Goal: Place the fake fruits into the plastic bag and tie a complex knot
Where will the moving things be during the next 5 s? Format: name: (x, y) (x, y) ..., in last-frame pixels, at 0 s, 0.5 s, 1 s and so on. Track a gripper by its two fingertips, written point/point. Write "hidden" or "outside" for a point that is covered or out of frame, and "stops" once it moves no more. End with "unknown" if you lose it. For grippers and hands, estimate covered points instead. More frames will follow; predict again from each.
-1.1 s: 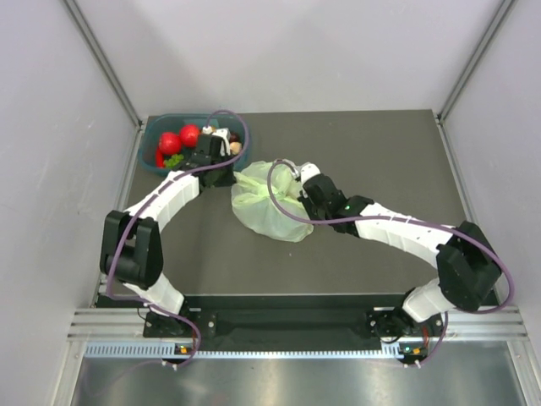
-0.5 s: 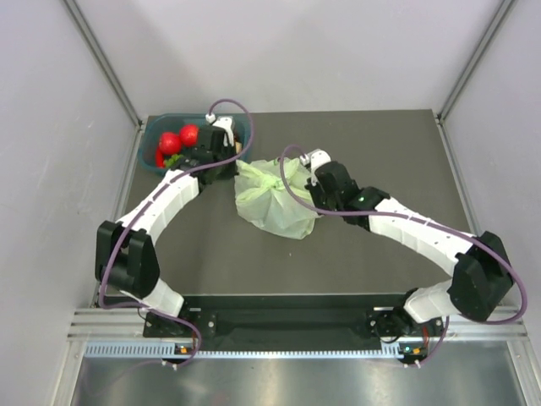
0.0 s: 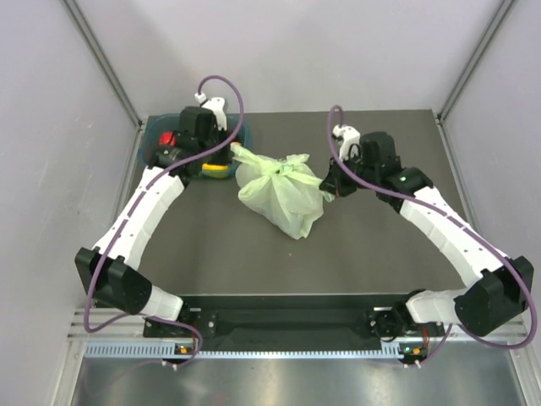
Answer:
light green plastic bag: (281, 192) (291, 165) (296, 174) (299, 174) (299, 174) (299, 179) (277, 177) (280, 180) stops
robot's left gripper: (230, 153)/(230, 153) (232, 102)/(232, 102) (247, 148)/(247, 148) (249, 143)/(249, 143) (252, 151)/(252, 151) (251, 156)/(251, 156) (230, 153)/(230, 153) (225, 144)/(227, 143) (213, 150)/(237, 147) (206, 162)/(231, 161) (190, 199)/(217, 201)
robot's right gripper: (321, 186)/(321, 186) (334, 127)/(334, 127) (345, 163)/(345, 163) (351, 157)/(351, 157) (358, 160)/(358, 160) (363, 162)/(363, 162) (379, 159)/(379, 159) (357, 147)/(364, 147) (318, 160)/(342, 153) (333, 162)/(359, 150) (375, 191)/(408, 182)

